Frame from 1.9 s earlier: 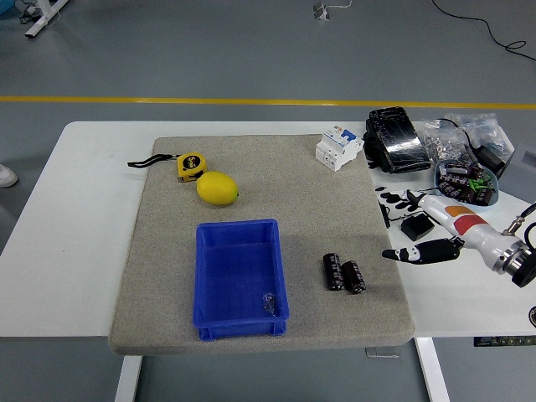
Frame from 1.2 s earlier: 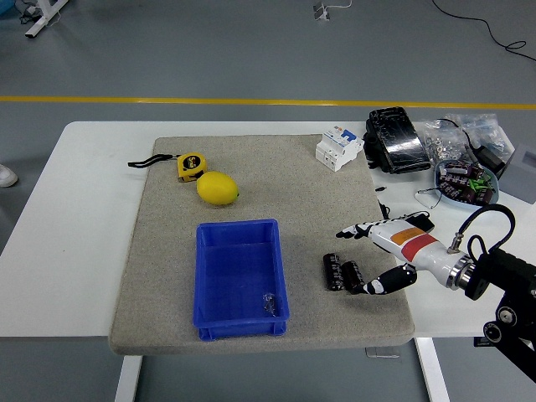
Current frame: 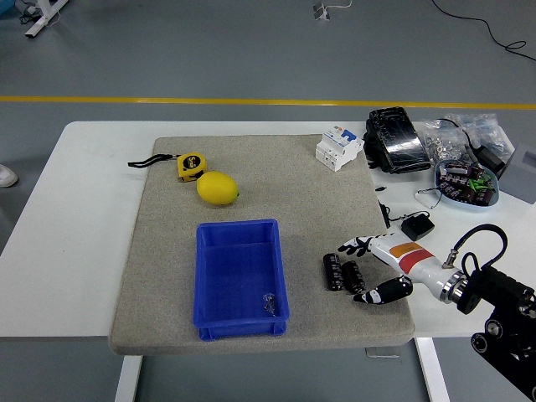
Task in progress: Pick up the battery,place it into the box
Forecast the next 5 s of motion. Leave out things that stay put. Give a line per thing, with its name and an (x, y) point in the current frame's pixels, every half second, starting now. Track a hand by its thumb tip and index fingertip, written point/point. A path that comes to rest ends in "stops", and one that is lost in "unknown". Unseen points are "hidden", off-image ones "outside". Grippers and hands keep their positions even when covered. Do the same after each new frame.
short black cylindrical battery: (353, 277) (353, 278) (353, 275) (353, 259) (304, 234) (267, 268) (248, 301) (232, 308) (239, 308) (244, 307) (235, 308)
white five-fingered robot hand: (353, 298)/(338, 250) (354, 296)/(339, 258) (355, 291)/(345, 256) (354, 276)/(344, 240) (305, 253)/(295, 218) (275, 269)/(243, 221) (277, 259)/(248, 191) (319, 265)/(296, 194) (331, 278)/(317, 209) (327, 287)/(318, 218) (331, 290)/(320, 224)

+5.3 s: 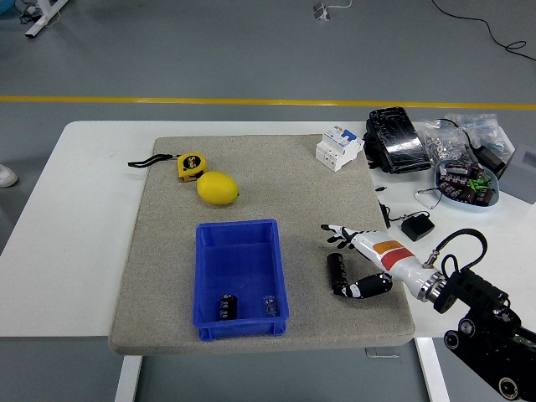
short black cylindrical battery: (228, 308) (247, 307) (245, 307) (229, 308) (242, 308) (240, 309) (235, 309) stops
long black cylindrical battery: (338, 272) (336, 270) (335, 262) (303, 228) (260, 253) (253, 276) (257, 282) stops
white five-fingered robot hand: (334, 291)/(321, 227) (331, 286)/(317, 233) (329, 280)/(316, 228) (298, 250)/(282, 192) (257, 270)/(233, 201) (255, 263)/(236, 184) (299, 208)/(305, 124) (374, 168)/(390, 109) (415, 182)/(433, 143) (418, 192)/(437, 160) (416, 191)/(433, 160)

